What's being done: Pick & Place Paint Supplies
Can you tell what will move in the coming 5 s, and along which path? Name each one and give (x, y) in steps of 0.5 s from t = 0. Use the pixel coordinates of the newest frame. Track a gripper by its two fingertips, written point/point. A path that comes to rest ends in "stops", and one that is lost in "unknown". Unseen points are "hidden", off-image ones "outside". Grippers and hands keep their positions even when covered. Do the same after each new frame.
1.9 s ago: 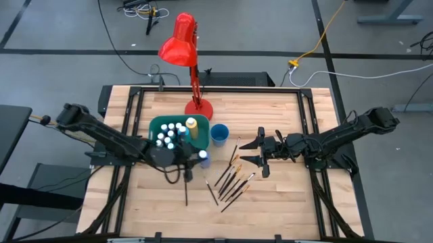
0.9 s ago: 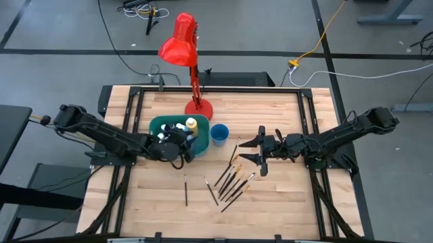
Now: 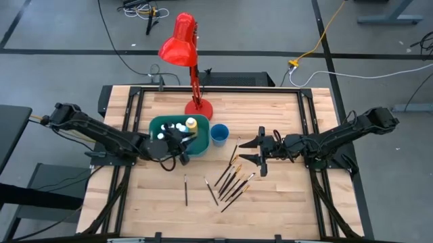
blue plastic cup: (219, 134) (219, 134) (219, 134) (219, 134) (219, 134) (219, 134) (219, 134) (219, 134) (219, 134) (220, 124) (230, 117)
robot's left gripper: (195, 134)/(197, 137) (200, 154)/(200, 158) stops

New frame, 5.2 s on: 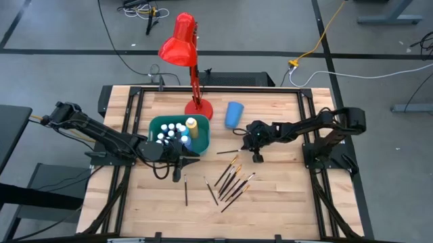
blue plastic cup: (233, 115) (249, 121) (262, 131) (272, 154) (271, 173) (271, 175) (268, 175) (263, 176) (264, 174) (262, 174) (253, 175)
robot's right gripper: (242, 149)/(242, 149) (244, 138)/(244, 134) (266, 129)/(271, 124) (279, 138)/(286, 135) (262, 144)/(265, 139) (263, 164)/(265, 157) (260, 171)/(261, 162) (258, 171)/(259, 162) (277, 169)/(280, 161) (271, 177)/(273, 171) (264, 172)/(264, 171)

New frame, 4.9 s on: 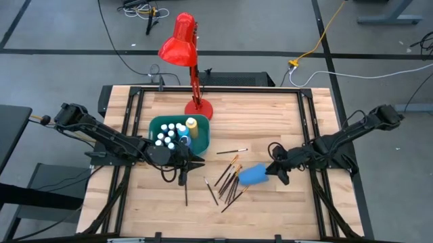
blue plastic cup: (253, 175) (253, 175) (253, 174) (254, 175) (255, 178) (255, 178) (255, 178) (252, 176) (247, 168) (251, 138) (259, 133)
robot's right gripper: (265, 173)/(265, 170) (261, 171)/(261, 169) (261, 171)/(261, 170) (266, 180)/(265, 174) (269, 172)/(270, 167) (263, 174)/(263, 169) (262, 173)/(262, 168) (262, 176)/(261, 173) (260, 174)/(260, 174) (262, 148)/(262, 148) (276, 149)/(276, 149)

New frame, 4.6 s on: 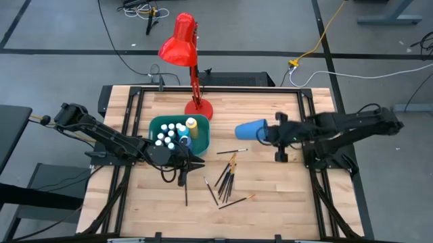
blue plastic cup: (252, 130) (261, 134) (270, 138) (277, 141) stops
robot's left gripper: (205, 162)/(205, 165) (205, 162)/(205, 166) (205, 162)/(205, 166) (205, 162)/(205, 166) (208, 157)/(208, 160) (208, 157)/(208, 161) (209, 164)/(210, 168) (210, 169)/(210, 173) stops
robot's right gripper: (263, 140)/(263, 140) (280, 150)/(280, 150) (279, 150)/(279, 148) (274, 149)/(274, 145) (269, 137)/(269, 133) (247, 159)/(246, 154) (240, 186)/(237, 181) (246, 205)/(240, 195) (247, 198)/(244, 190) (244, 203)/(241, 196) (242, 201)/(242, 200)

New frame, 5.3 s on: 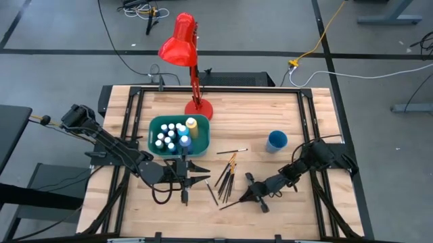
long black paintbrush with orange tip: (237, 202) (244, 200) (266, 173) (272, 159) (278, 145) (279, 142) hidden hidden hidden (281, 142) (281, 142)
robot's right gripper: (242, 202)/(242, 201) (247, 199)/(247, 199) (272, 172)/(272, 171) (292, 144)/(292, 143) (289, 140)/(289, 139) (282, 141)/(281, 138) (257, 144)/(257, 135) (232, 162)/(231, 154) (237, 156)/(237, 149) (239, 156)/(239, 151) (240, 154)/(240, 154)

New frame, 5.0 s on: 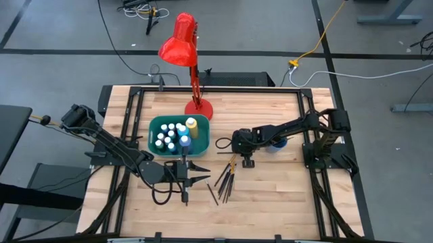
thin black paintbrush with dark tip: (233, 153) (234, 153) (235, 153) (235, 153) (235, 160) (235, 161) (235, 161) (235, 161) (235, 160) (235, 161) (249, 154)
robot's right gripper: (240, 154)/(240, 154) (242, 154)/(242, 154) (236, 155)/(237, 149) (241, 157)/(242, 154) (243, 167)/(244, 164) (245, 169)/(247, 165) (246, 167)/(247, 163) (243, 166)/(245, 162) (244, 164)/(244, 163) (242, 164)/(242, 164) (256, 156)/(256, 155)

